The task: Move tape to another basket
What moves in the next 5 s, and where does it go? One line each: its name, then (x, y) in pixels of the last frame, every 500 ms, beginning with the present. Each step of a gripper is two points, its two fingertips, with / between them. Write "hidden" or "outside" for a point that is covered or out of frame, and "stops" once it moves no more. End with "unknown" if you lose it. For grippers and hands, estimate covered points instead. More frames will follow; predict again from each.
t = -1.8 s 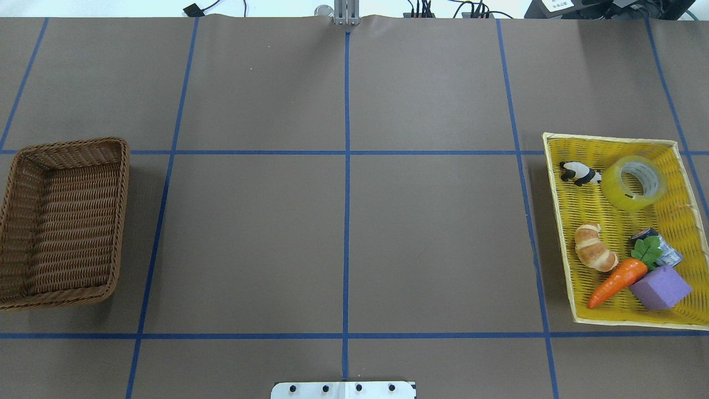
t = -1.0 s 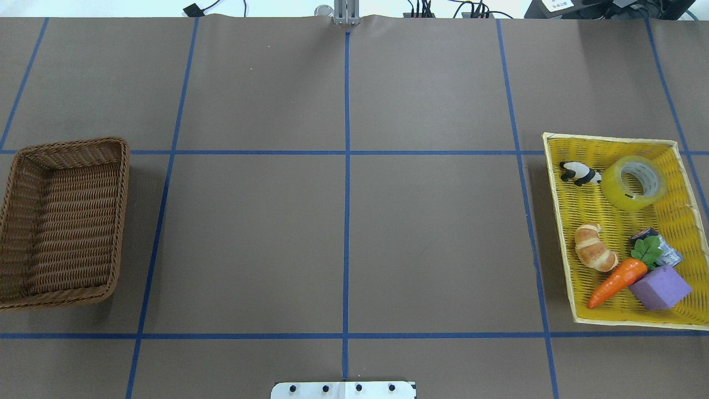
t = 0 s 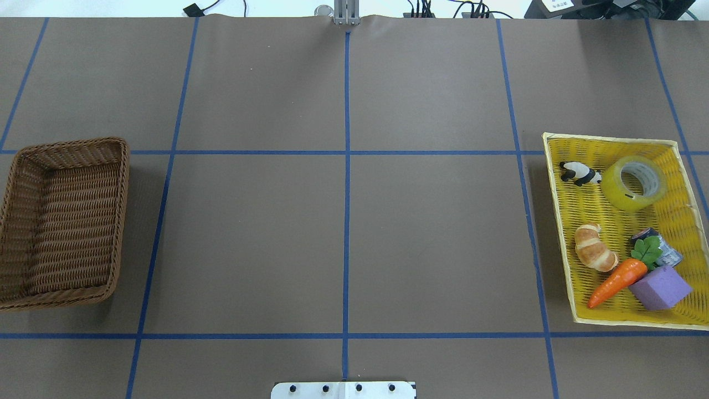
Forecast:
yellow tape roll: (634, 183) (634, 183) (634, 183) (634, 183) (634, 183) (634, 183) (634, 183) (634, 183) (633, 183) (630, 183) (617, 175)
robot's right gripper: outside (703, 130)/outside (678, 153)/(706, 136) (653, 164)/(678, 146) (645, 172)/(665, 157) (641, 176)/(661, 160) (644, 177)/(663, 163) (648, 178)/(663, 167) (646, 181)/(661, 170) (648, 178)/(654, 173) (632, 171)/(638, 167)

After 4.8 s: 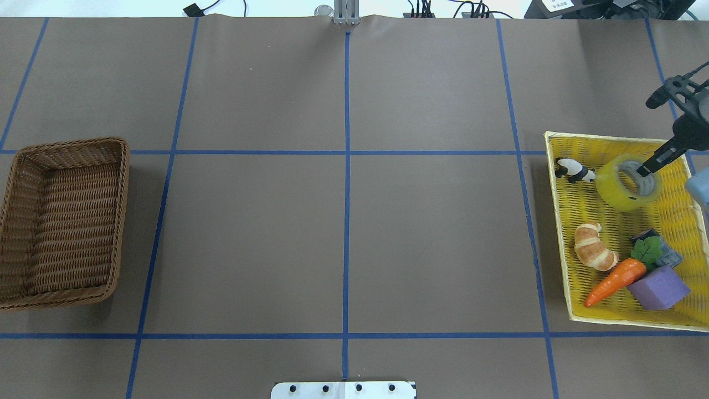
yellow tape roll: (628, 183) (595, 159) (562, 135) (505, 130) (460, 134) (422, 127) (386, 138) (361, 159) (344, 181) (333, 199) (332, 199)
robot's left gripper: outside outside outside outside (23, 85)/(49, 67) (97, 88)/(106, 48) (158, 96)/(155, 44) (236, 112)/(226, 56) (274, 140)/(263, 82) (290, 168)/(282, 114) (304, 194)/(299, 142)
robot's right gripper: (640, 173)/(646, 169) (617, 161)/(622, 157) (578, 132)/(584, 130) (520, 130)/(526, 130) (477, 137)/(483, 139) (440, 137)/(445, 141) (404, 147)/(409, 152) (376, 171)/(379, 175) (358, 198)/(361, 202) (351, 207)/(355, 211) (351, 207)/(355, 210)

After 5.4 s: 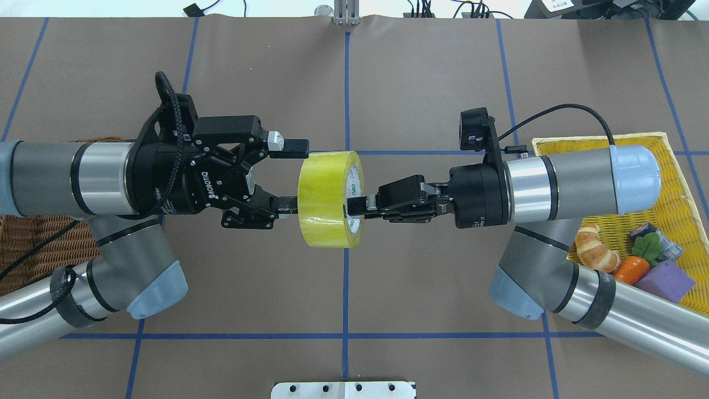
yellow tape roll: (330, 199) (325, 203) (322, 206) (321, 207) (321, 207) (312, 216) (277, 186) (240, 151) (202, 117) (110, 126) (55, 154)
robot's left gripper: (312, 202)/(308, 151) (317, 204)/(314, 157) (319, 204)/(317, 161) (320, 203)/(319, 162) (323, 202)/(322, 168) (327, 197)/(327, 185) (325, 193)/(324, 182) (302, 134)/(304, 124) (234, 92)/(239, 85) (126, 122)/(134, 120) (72, 157)/(83, 158)
robot's right gripper: (349, 207)/(353, 211) (343, 211)/(347, 215) (342, 213)/(345, 216) (341, 215)/(344, 218) (340, 214)/(345, 218) (341, 208)/(353, 220) (365, 184)/(379, 202) (425, 121)/(442, 136) (481, 68)/(506, 76) (538, 75)/(571, 69) (569, 94)/(605, 82)

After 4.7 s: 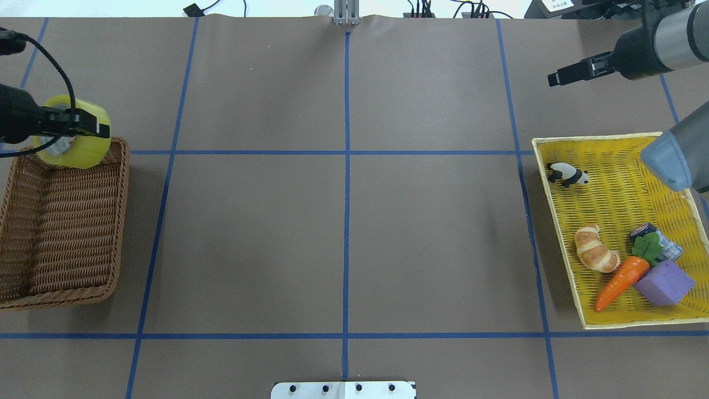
yellow tape roll: (72, 134) (46, 165) (51, 192) (58, 203) (72, 212) stops
robot's left gripper: (97, 133)/(107, 133) (69, 168)/(80, 169) (81, 195)/(91, 197) (81, 204)/(92, 205) (54, 193)/(97, 199) (0, 160)/(48, 166) outside outside outside outside outside
robot's right gripper: (551, 82)/(586, 71) (579, 100)/(616, 88) (589, 111)/(628, 97) (596, 117)/(637, 105) (654, 107)/(697, 94) outside outside outside outside outside outside

